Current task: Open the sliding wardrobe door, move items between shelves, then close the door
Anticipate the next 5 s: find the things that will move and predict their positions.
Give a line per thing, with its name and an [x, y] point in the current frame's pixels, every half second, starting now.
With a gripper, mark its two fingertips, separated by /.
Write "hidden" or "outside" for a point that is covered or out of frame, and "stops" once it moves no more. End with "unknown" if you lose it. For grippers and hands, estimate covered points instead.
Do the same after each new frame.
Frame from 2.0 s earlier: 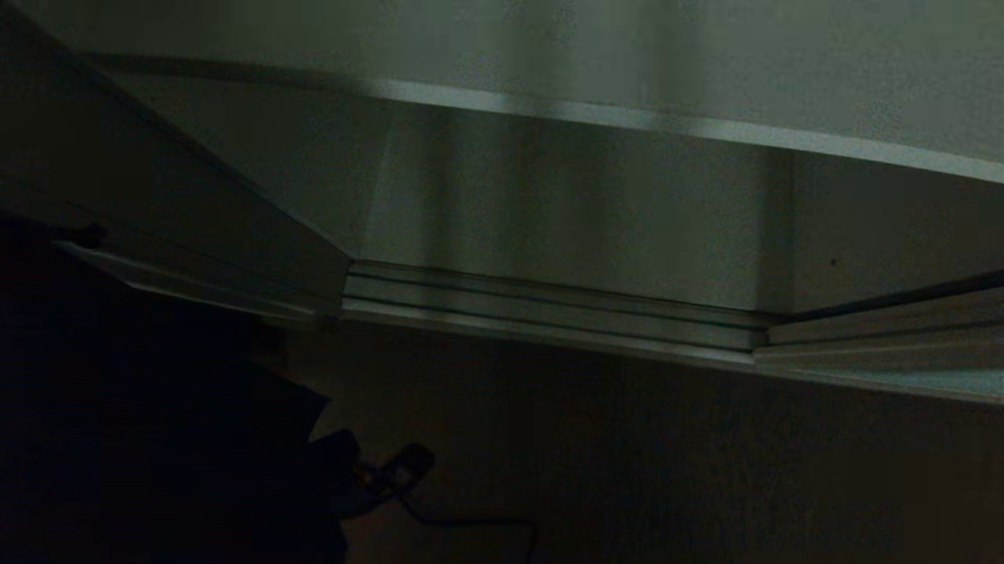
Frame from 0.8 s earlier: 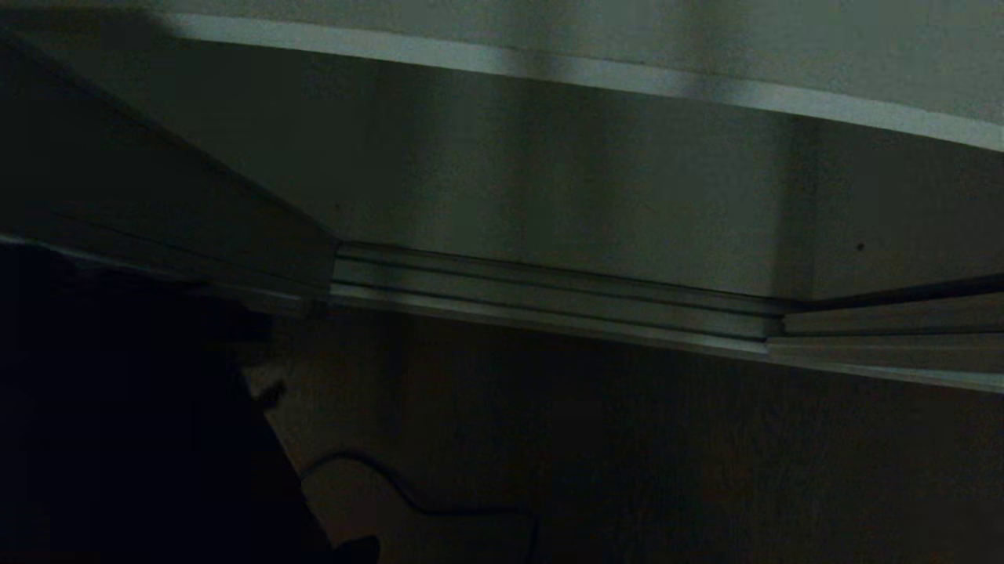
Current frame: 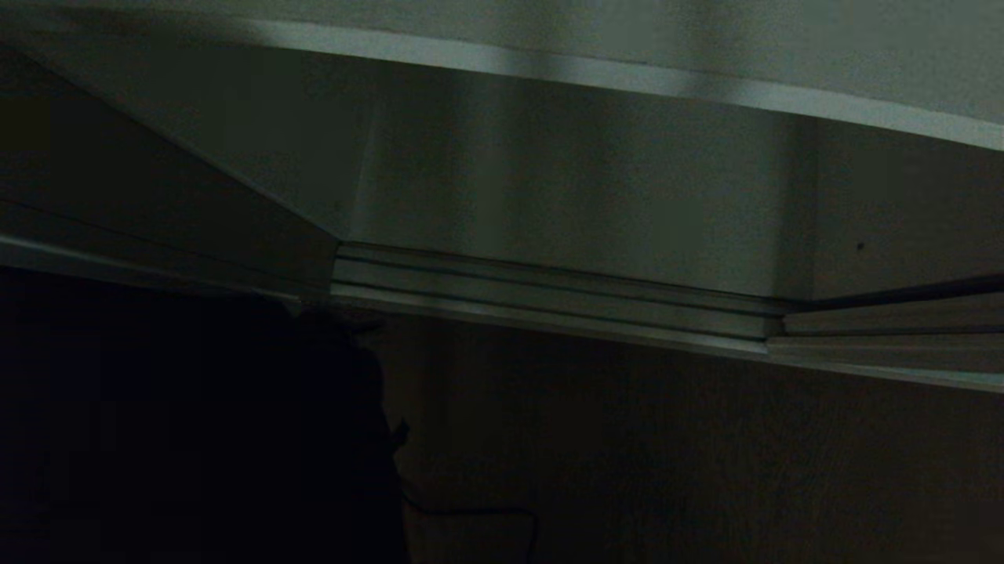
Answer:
black bag: [196, 439] [226, 480] [248, 475] [260, 454] [323, 448] [393, 421] [455, 339] [493, 255] [494, 201] [488, 151] [492, 106]
left gripper: outside outside outside [189, 547]/[196, 528] [254, 533]/[260, 514] [392, 426]/[398, 410] [468, 307]/[471, 293] [491, 205]/[496, 185] [454, 156]/[471, 111] [434, 101]/[448, 71] [429, 51]/[439, 32]

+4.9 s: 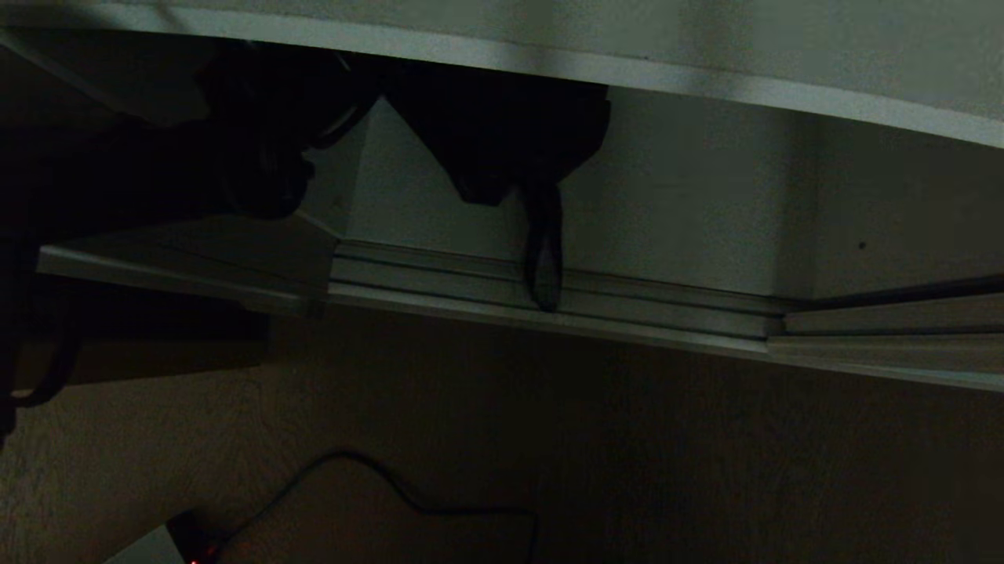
black bag: [491, 103] [498, 120] [480, 141] [480, 153] [482, 156] stops
left gripper: [427, 47]/[439, 28] [447, 78]/[435, 57] [469, 122]/[438, 94] [471, 140]/[427, 115] [477, 148]/[429, 124] [483, 156]/[432, 134] [488, 164]/[436, 138] [490, 173]/[441, 139] [493, 181]/[447, 141] [498, 201]/[453, 155] [488, 250]/[451, 191]

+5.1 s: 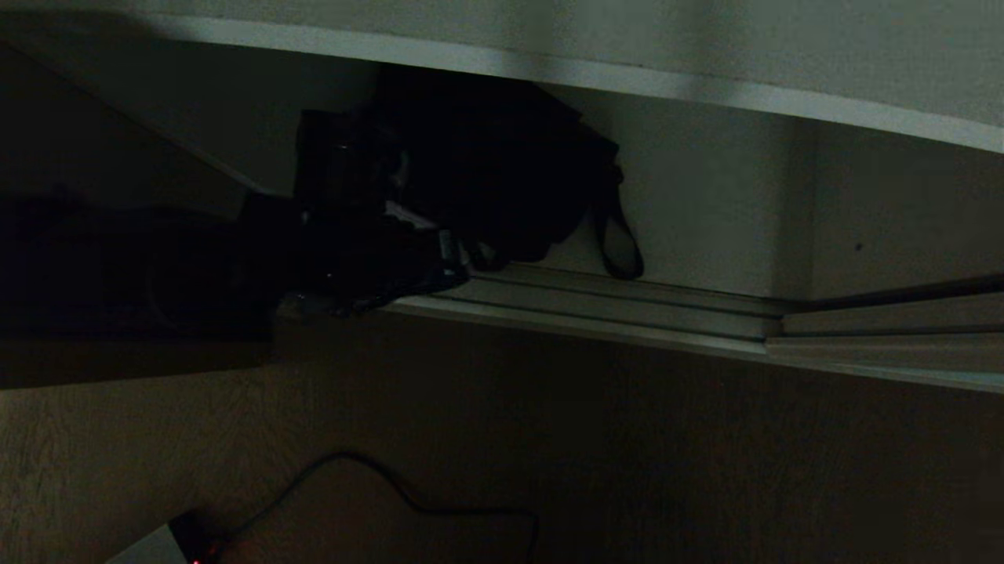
left gripper: [486, 257]/[450, 196] [419, 263]/[390, 188] [314, 243]/[284, 181] [130, 251]/[114, 229] outside outside outside outside outside outside outside

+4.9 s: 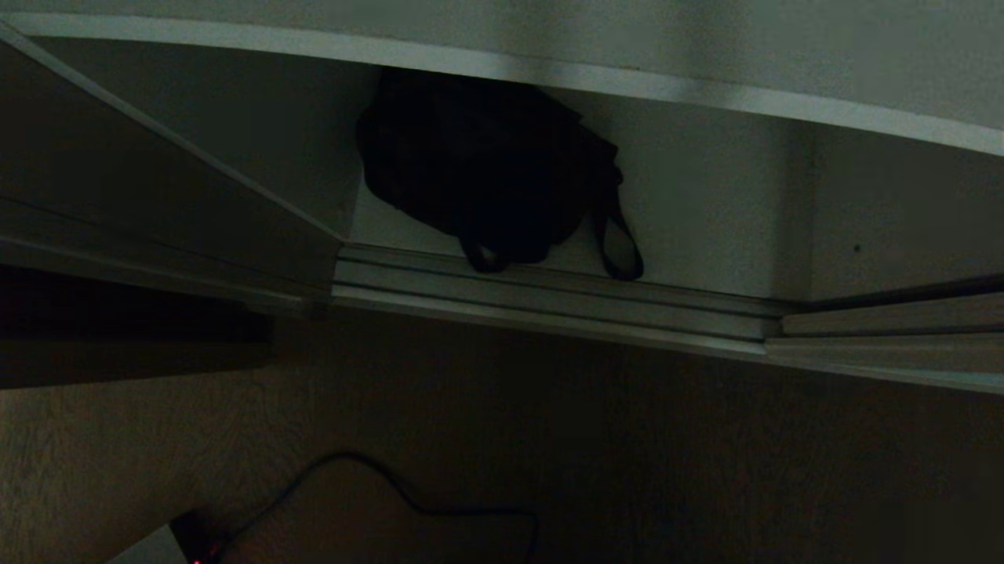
black bag: [482, 161] [482, 161] [482, 161] [485, 188] [489, 218] [493, 247] [495, 270] [497, 292] [499, 312] stops

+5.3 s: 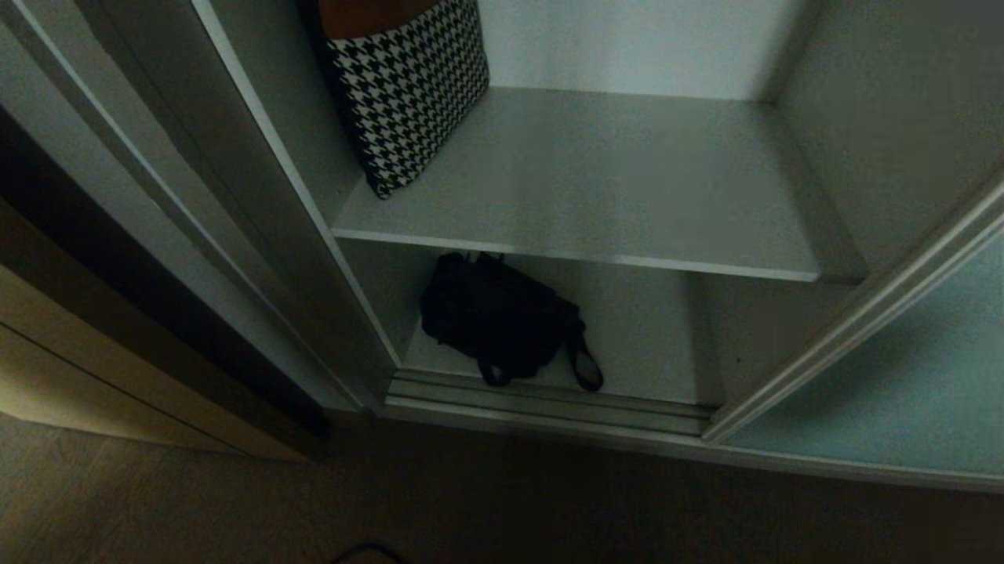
black bag: [499, 316] [499, 306] [499, 301] stops
light blue sliding wardrobe door: [908, 371] [905, 346] [904, 330] [903, 314] stops

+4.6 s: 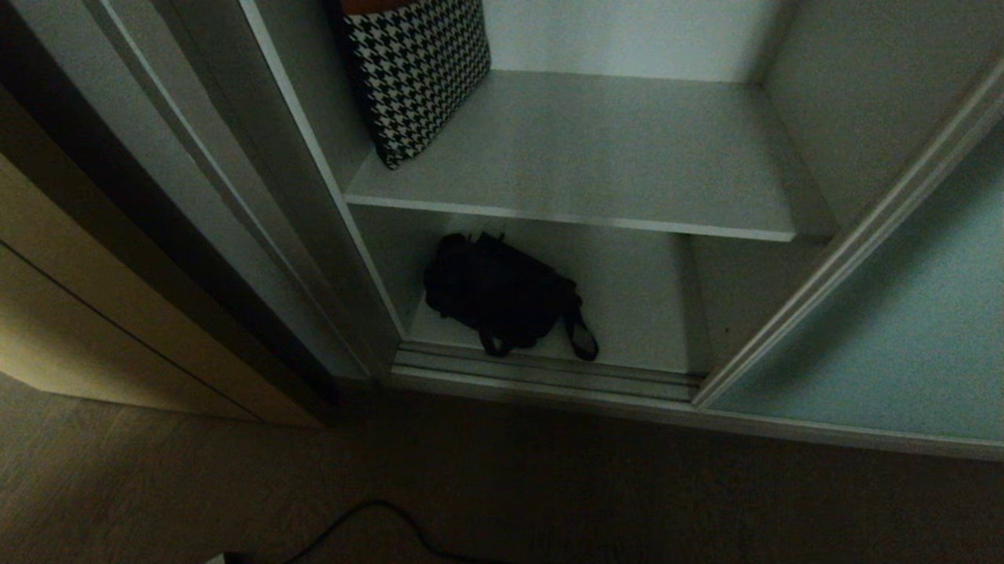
light blue sliding wardrobe door: [902, 307] [902, 307] [902, 307] [890, 290] [869, 259] [842, 241] [817, 230] [804, 224] [800, 223] stops
right gripper: outside outside outside [962, 98]/[964, 107] [869, 94]/[872, 104] [828, 105]/[831, 117] outside outside outside [876, 55]/[878, 69] [765, 76]/[767, 88]

